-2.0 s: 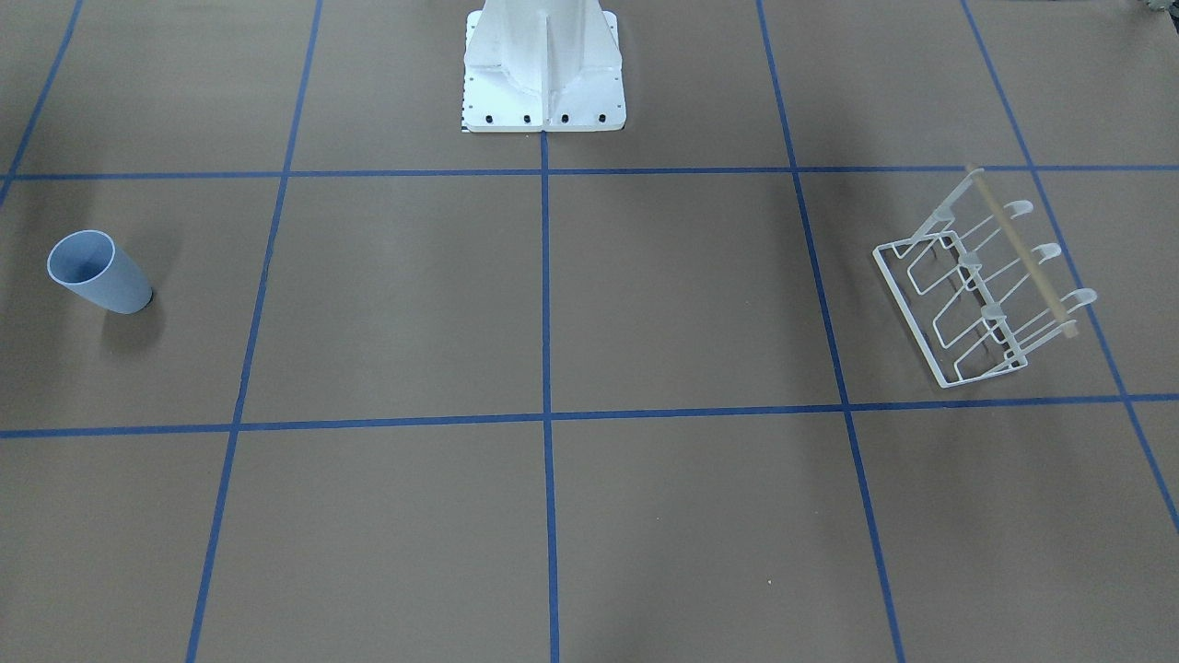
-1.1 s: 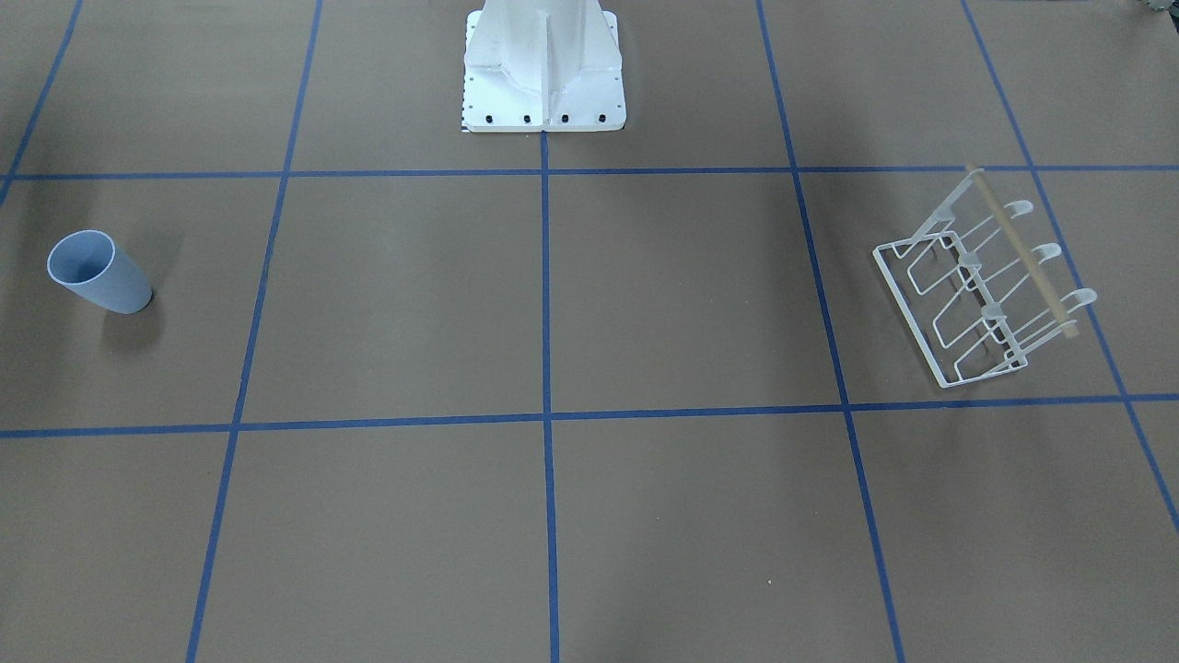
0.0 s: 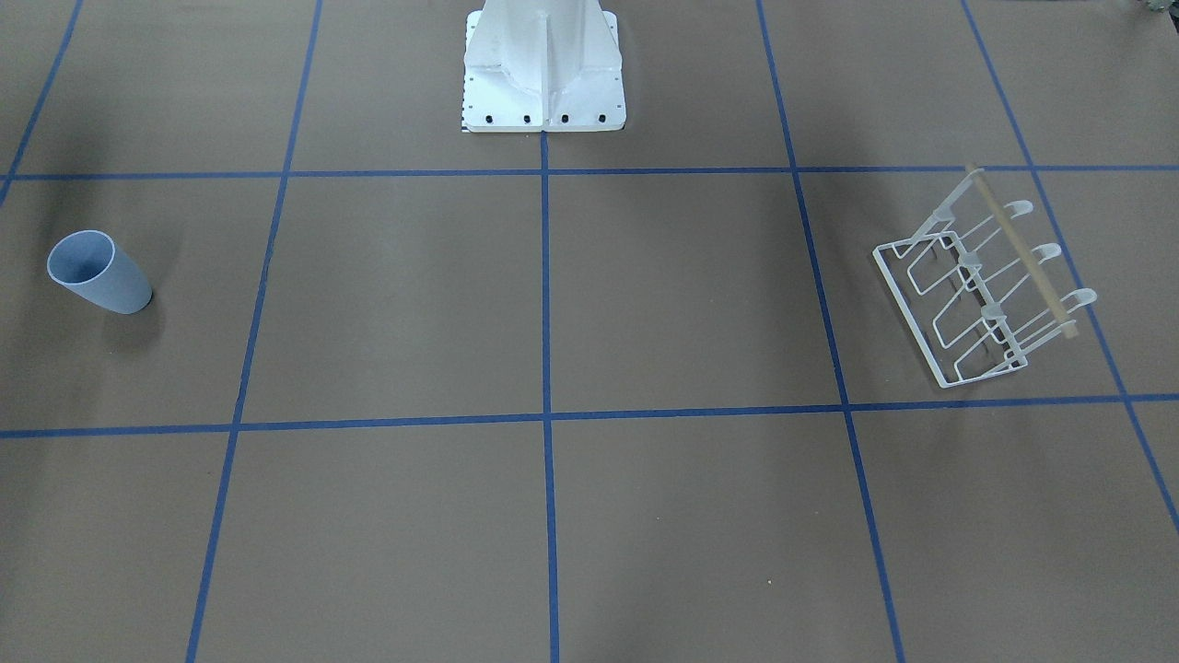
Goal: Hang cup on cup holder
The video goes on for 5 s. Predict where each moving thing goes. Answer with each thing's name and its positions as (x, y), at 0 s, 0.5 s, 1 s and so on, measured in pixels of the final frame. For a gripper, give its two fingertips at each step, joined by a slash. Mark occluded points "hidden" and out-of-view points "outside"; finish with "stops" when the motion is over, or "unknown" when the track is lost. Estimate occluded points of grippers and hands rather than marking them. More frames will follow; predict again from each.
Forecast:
light blue cup: (100, 273) (100, 273) (100, 273) (98, 274) (90, 285) (103, 282) (150, 261) (203, 233) (314, 153) (426, 73) (492, 26)
robot's left gripper: outside outside outside outside outside outside outside (1177, 269)/(1096, 218) (979, 221)/(926, 158) (845, 172)/(799, 103) (712, 118)/(683, 38)
robot's right gripper: outside (31, 254)/outside (67, 254)/(7, 277) (85, 260)/(54, 272) (64, 274)/(61, 276) (48, 309)/(44, 311) (101, 316)/(98, 318) (159, 233)/(156, 236) (270, 156)/(268, 160) (399, 97)/(399, 101) (464, 55)/(464, 59)

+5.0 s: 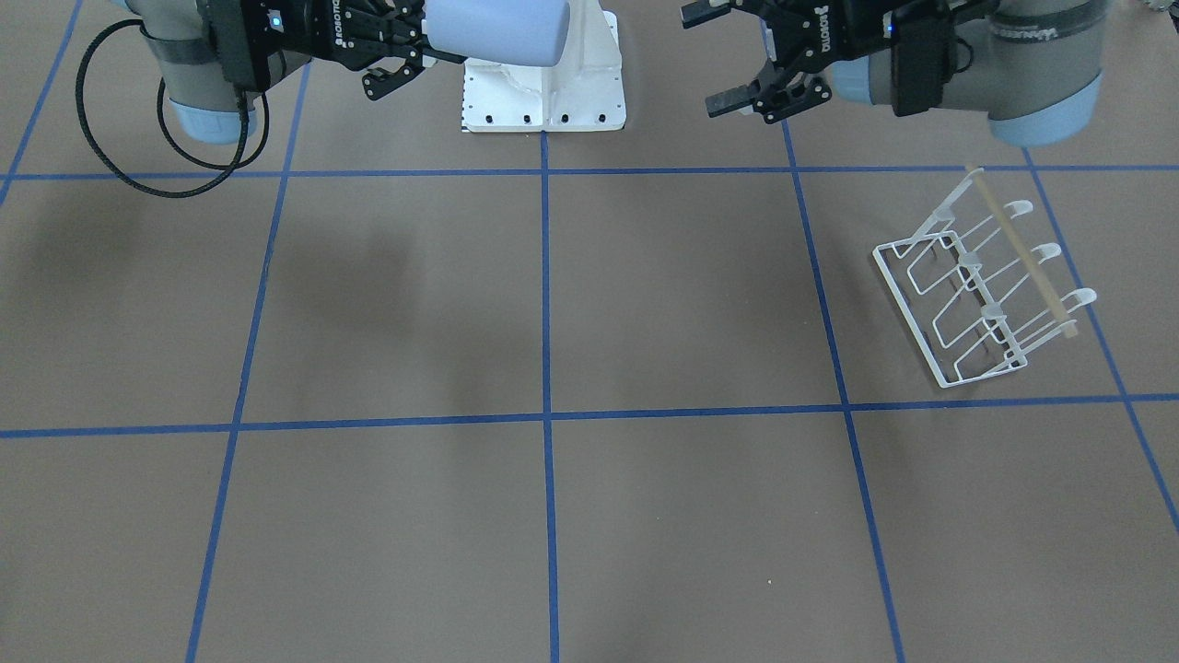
light blue cup: (496, 24) (523, 12) (544, 4) (547, 5) (550, 6) (556, 7) (562, 7) (568, 8) (581, 14) (613, 32) (645, 51)
robot's left gripper: (705, 114)/(677, 33) (650, 68)/outside (634, 46)/outside (633, 41)/outside (627, 42)/outside (614, 40)/outside (609, 35)/outside (598, 28)/outside (597, 23)/outside (602, 19)/outside (629, 43)/outside
robot's right gripper: (466, 52)/(466, 56) (496, 14)/(496, 19) (518, 15)/(518, 20) (520, 20)/(520, 24) (527, 18)/(527, 22) (537, 17)/(538, 22) (537, 24)/(537, 28) (541, 30)/(541, 34) (540, 18)/(540, 34) (498, 7)/(497, 88) (396, 106)/(385, 186)

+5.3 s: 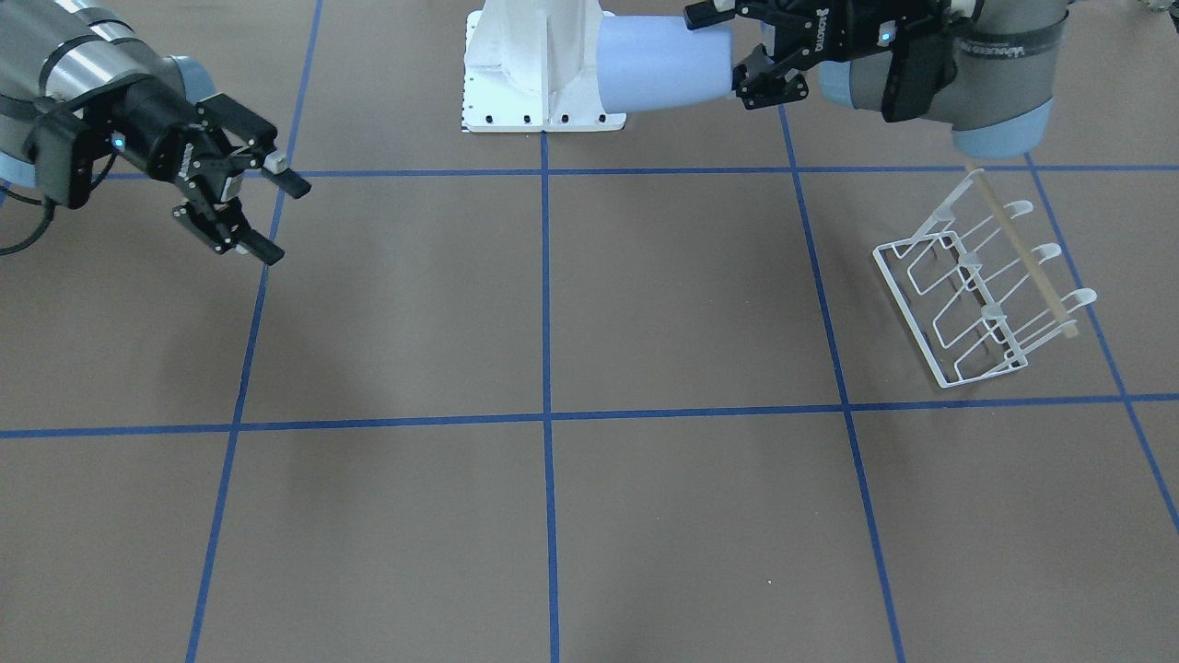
light blue cup: (665, 63) (799, 129) (933, 196) (992, 232) (1020, 255) (1038, 269) (1039, 268) (1040, 267) (1035, 278) (1024, 298) (1015, 306)
robot's left gripper: (683, 90)/(676, 29) (826, 154)/(801, 98) (975, 210)/(937, 161) (1053, 249)/(1005, 210) (1076, 272)/(1023, 239) (1078, 264)/(1019, 236) (1088, 220)/(1021, 204) (1090, 249)/(1024, 234) (1088, 276)/(1023, 260) (1065, 305)/(1003, 289) (1060, 306)/(1001, 291)
robot's right gripper: (307, 195)/(283, 256) (95, 318)/(46, 347) outside outside outside outside outside outside outside outside outside

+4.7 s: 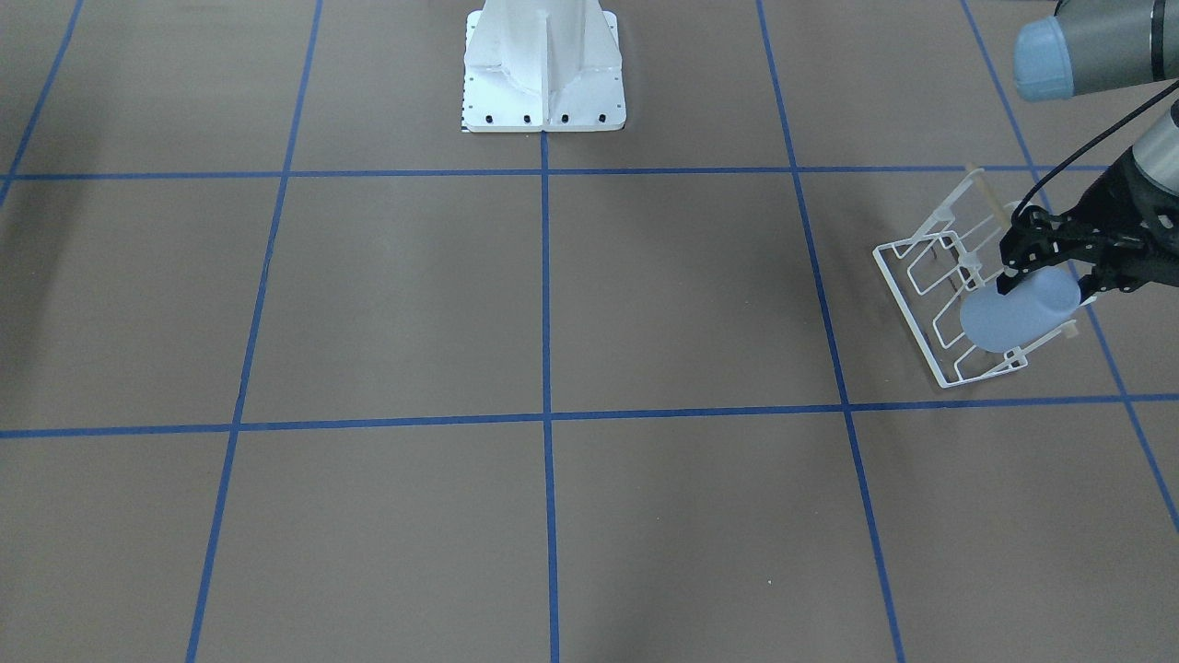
light blue cup: (1019, 308) (1011, 304) (999, 315) (987, 329) (978, 339) stops
robot's left gripper: (1062, 308)/(1001, 293) (1055, 303)/(997, 288) (1038, 307)/(981, 293) (1031, 328)/(976, 313) (1029, 334)/(966, 315) (1047, 325)/(972, 301) outside/(1099, 282) outside outside outside outside

